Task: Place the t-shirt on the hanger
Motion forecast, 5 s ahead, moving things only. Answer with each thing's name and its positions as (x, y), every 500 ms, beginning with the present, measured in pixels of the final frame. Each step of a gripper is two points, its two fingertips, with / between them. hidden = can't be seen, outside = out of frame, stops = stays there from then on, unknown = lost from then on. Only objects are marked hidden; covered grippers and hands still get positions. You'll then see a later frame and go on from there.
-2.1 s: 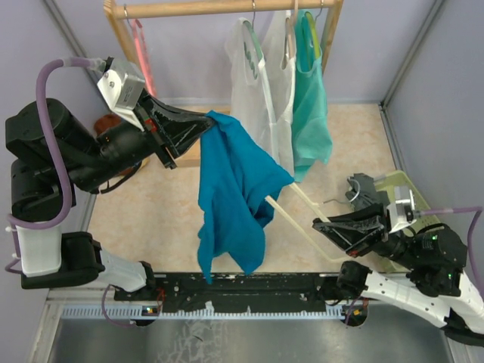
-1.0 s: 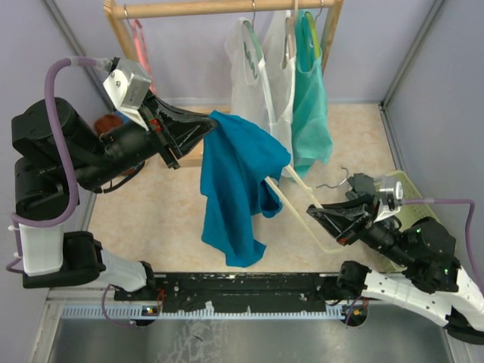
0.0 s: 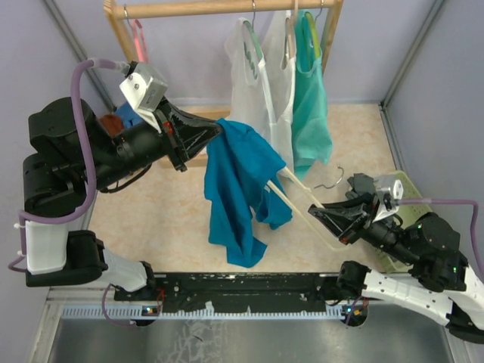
teal blue t-shirt: (242, 187) (248, 195) (238, 191) (231, 190) (227, 190) (246, 177) (230, 189) (236, 184) (242, 178) stops
cream plastic hanger: (286, 189) (286, 191) (277, 191) (266, 193) (264, 189) (288, 181) (273, 187) (274, 180) (275, 172) (274, 167) (269, 160)
robot's left gripper: (225, 125)/(225, 125) (225, 126)/(225, 126) (227, 126)/(227, 126) (229, 126)/(229, 126) (230, 127)/(230, 127) (206, 117)/(206, 117) (220, 120)/(220, 120) (210, 110)/(218, 115) (190, 103)/(207, 110) (217, 116)/(233, 123) (242, 144)/(263, 155)
robot's right gripper: (309, 206)/(309, 206) (322, 209)/(322, 208) (298, 209)/(298, 209) (282, 211)/(282, 211) (279, 204)/(279, 204) (299, 198)/(299, 198) (289, 203)/(289, 203) (280, 199)/(280, 199) (297, 190)/(297, 190) (291, 178)/(291, 178) (283, 169)/(283, 169)

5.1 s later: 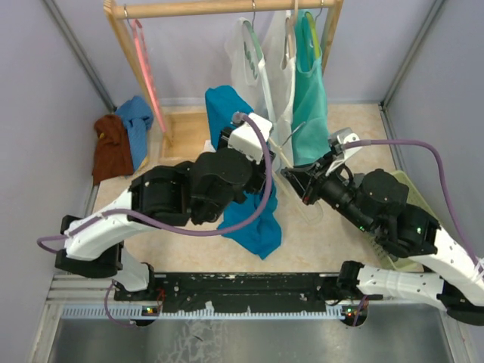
teal blue t-shirt: (243, 178) (241, 176) (240, 174) (241, 170) (242, 165) (249, 161) (256, 162) (253, 194) (257, 202) (259, 201) (259, 198)
cream plastic hanger: (267, 158) (267, 160) (267, 161) (271, 160) (274, 159) (286, 163) (297, 172) (297, 199) (305, 205) stops
robot's left gripper: (246, 149)/(268, 161) (249, 142)/(263, 149) (257, 137)/(257, 137) (278, 138)/(278, 138) (297, 150)/(297, 150) (303, 166)/(304, 166) (296, 177)/(304, 188) (193, 150)/(196, 159) (222, 175)/(231, 186) (217, 162)/(228, 172) (241, 158)/(241, 158)
robot's right gripper: (283, 168)/(283, 168) (285, 172)/(285, 172) (286, 174)/(286, 174) (288, 171)/(288, 171) (285, 171)/(285, 171) (300, 172)/(300, 172) (309, 186)/(309, 186) (309, 214)/(309, 214) (322, 216)/(322, 216) stops

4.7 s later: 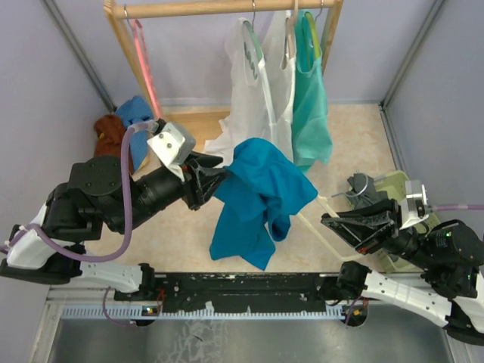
teal blue t-shirt: (259, 200) (259, 192) (261, 188) (259, 189) (265, 188) (284, 189) (292, 186) (279, 185) (266, 184) (280, 183) (275, 185)
cream plastic hanger: (306, 203) (310, 201) (311, 201) (303, 205) (305, 207) (325, 206) (334, 204) (318, 197) (301, 190) (323, 187) (311, 188)
robot's left gripper: (224, 160)/(233, 169) (238, 146)/(238, 146) (239, 123)/(239, 123) (248, 118)/(248, 118) (252, 116)/(252, 116) (276, 128)/(276, 128) (265, 122)/(265, 122) (259, 124)/(259, 124) (259, 125)/(259, 125) (259, 122)/(259, 122) (251, 113)/(251, 113)
robot's right gripper: (322, 215)/(322, 215) (325, 213)/(325, 213) (331, 216)/(331, 216) (322, 222)/(322, 221) (317, 223)/(317, 223) (337, 227)/(337, 227) (352, 224)/(352, 224) (344, 217)/(344, 217) (310, 206)/(310, 206) (341, 209)/(342, 209) (318, 204)/(318, 204)

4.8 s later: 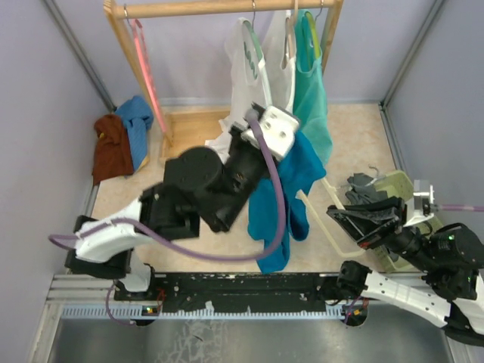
teal blue t-shirt: (282, 192) (263, 176) (264, 185) (254, 192) (249, 193) (247, 191) (247, 188) (248, 185) (249, 183) (252, 185) (247, 192)
cream plastic hanger: (315, 191) (302, 181) (289, 169) (271, 168) (261, 165) (261, 164) (265, 163) (267, 161) (268, 159) (269, 161) (265, 174)
robot's left gripper: (277, 120)/(277, 120) (242, 95)/(242, 95) (238, 93)/(249, 97) (223, 113)/(239, 121) (239, 155)/(255, 165) (240, 147)/(254, 155) (247, 147)/(247, 147) (271, 142)/(271, 142) (279, 149)/(279, 149) (287, 169)/(289, 171) (287, 178)/(295, 189)
robot's right gripper: (328, 207)/(328, 207) (322, 202)/(322, 202) (306, 186)/(306, 186) (282, 180)/(282, 180) (268, 174)/(268, 174) (269, 175)/(269, 175) (271, 175)/(272, 175) (275, 172)/(275, 172) (274, 172)/(274, 172) (279, 172)/(279, 171) (283, 185)/(283, 185)

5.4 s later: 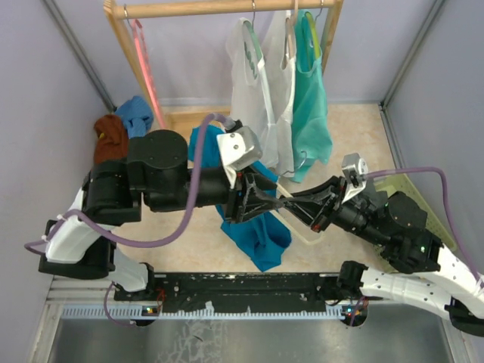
teal blue t-shirt: (240, 198) (232, 219) (226, 238) (225, 247) (224, 250) (223, 252) (224, 250) (224, 239) (231, 220) (235, 219) (236, 221)
cream plastic hanger: (260, 187) (255, 214) (253, 236) (253, 248) (254, 251) (254, 252) (250, 242) (244, 214) (246, 178) stops
robot's left gripper: (279, 187)/(285, 204) (262, 183)/(270, 206) (261, 212)/(266, 234) (256, 236)/(259, 255) (256, 243)/(259, 255) (260, 250)/(260, 251) (256, 240)/(256, 241) (243, 210)/(244, 211) (248, 167)/(248, 167) (251, 167)/(252, 167) (254, 171)/(255, 171)
robot's right gripper: (278, 197)/(278, 197) (274, 218)/(274, 218) (268, 244)/(268, 243) (270, 250)/(270, 249) (270, 251)/(270, 251) (271, 252)/(271, 252) (273, 237)/(275, 223) (291, 204)/(306, 193) (285, 215)/(300, 210) (279, 211)/(292, 208) (277, 216)/(286, 215)

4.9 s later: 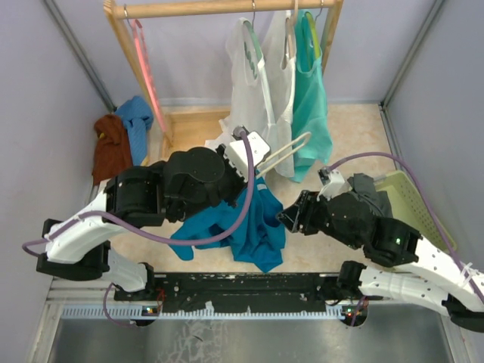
teal blue t-shirt: (236, 221) (235, 222) (234, 225) (232, 234) (240, 231) (246, 226) (252, 222) (266, 206) (283, 209) (280, 217) (267, 222)
cream plastic hanger: (250, 178) (248, 179) (248, 190) (249, 208) (245, 214) (247, 212) (251, 207) (265, 181) (274, 187) (270, 198) (259, 200)
robot's left gripper: (254, 170)/(255, 171) (253, 172)/(254, 173) (252, 184)/(253, 185) (249, 204)/(249, 204) (245, 212)/(246, 212) (240, 200)/(241, 201) (247, 206)/(247, 206) (260, 180)/(260, 181) (282, 178)/(283, 179) (280, 196)/(280, 196) (264, 192)/(265, 192)
robot's right gripper: (276, 214)/(286, 214) (275, 219)/(281, 219) (287, 216)/(287, 216) (303, 198)/(303, 198) (318, 186)/(318, 186) (316, 182)/(316, 182) (314, 167)/(314, 167) (325, 142)/(325, 142) (344, 134)/(344, 134) (304, 154)/(304, 154) (276, 175)/(276, 175)

